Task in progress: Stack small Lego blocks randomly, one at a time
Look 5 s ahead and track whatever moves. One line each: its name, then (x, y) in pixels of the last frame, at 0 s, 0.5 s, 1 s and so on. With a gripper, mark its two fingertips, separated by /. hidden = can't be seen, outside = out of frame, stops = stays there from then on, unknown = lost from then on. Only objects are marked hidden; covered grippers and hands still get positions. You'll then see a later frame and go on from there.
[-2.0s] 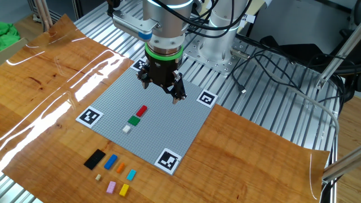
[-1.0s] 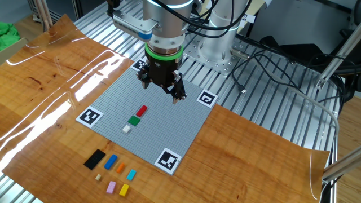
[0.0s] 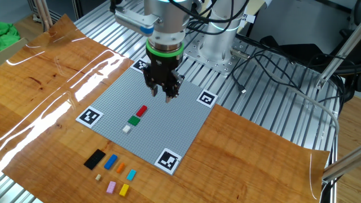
gripper: (169, 101)/(154, 93) (161, 101)/(159, 100) (156, 109)/(156, 109) (148, 117)/(148, 117) (138, 124)/(138, 124) (132, 137)/(132, 137) (132, 143)/(132, 143) (133, 144)/(133, 144) (133, 143)/(133, 143) (133, 145)/(133, 145) (132, 146)/(132, 146)

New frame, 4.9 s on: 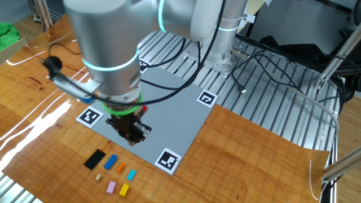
gripper: (132, 146)/(132, 146) (132, 152)/(132, 152) (130, 161)/(130, 161) (130, 170)/(127, 169) (129, 178)/(123, 176) (129, 184)/(123, 181) (129, 187)/(123, 184) (128, 190)/(122, 188) stops

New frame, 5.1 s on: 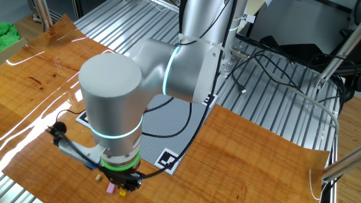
yellow Lego brick: (124, 190) (124, 190) (124, 190) (124, 189) (122, 185) (122, 176) (124, 161) (126, 153) stops
gripper: (128, 190)/(122, 187) (127, 191)/(122, 188) (128, 191)/(122, 188) (128, 193)/(122, 191) (127, 192)/(123, 190) (125, 178)/(121, 176) (127, 165)/(123, 163) (128, 156)/(125, 154) stops

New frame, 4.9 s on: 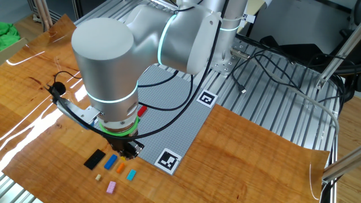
yellow Lego brick: (125, 155) (125, 153) (125, 154) (129, 133) (138, 112) (142, 107) (142, 107) (142, 106) (143, 104) (144, 102) (145, 100)
gripper: (128, 158)/(124, 155) (128, 157)/(125, 155) (128, 157)/(125, 155) (131, 137)/(128, 135) (138, 117)/(135, 115) (144, 108)/(141, 106) (144, 108)/(141, 106) (144, 108)/(141, 107) (144, 108)/(141, 106) (144, 107)/(141, 106) (146, 103)/(143, 101)

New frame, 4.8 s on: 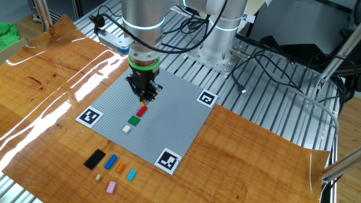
yellow Lego brick: (144, 101) (146, 98) (148, 96) (149, 95) (149, 96) (149, 97) (149, 98) (150, 99) stops
gripper: (146, 103)/(143, 101) (146, 100)/(143, 98) (149, 97)/(146, 96) (151, 96)/(148, 94) (151, 97)/(149, 96) (151, 98)/(148, 96) (151, 99)/(148, 97) (152, 100)/(150, 99) stops

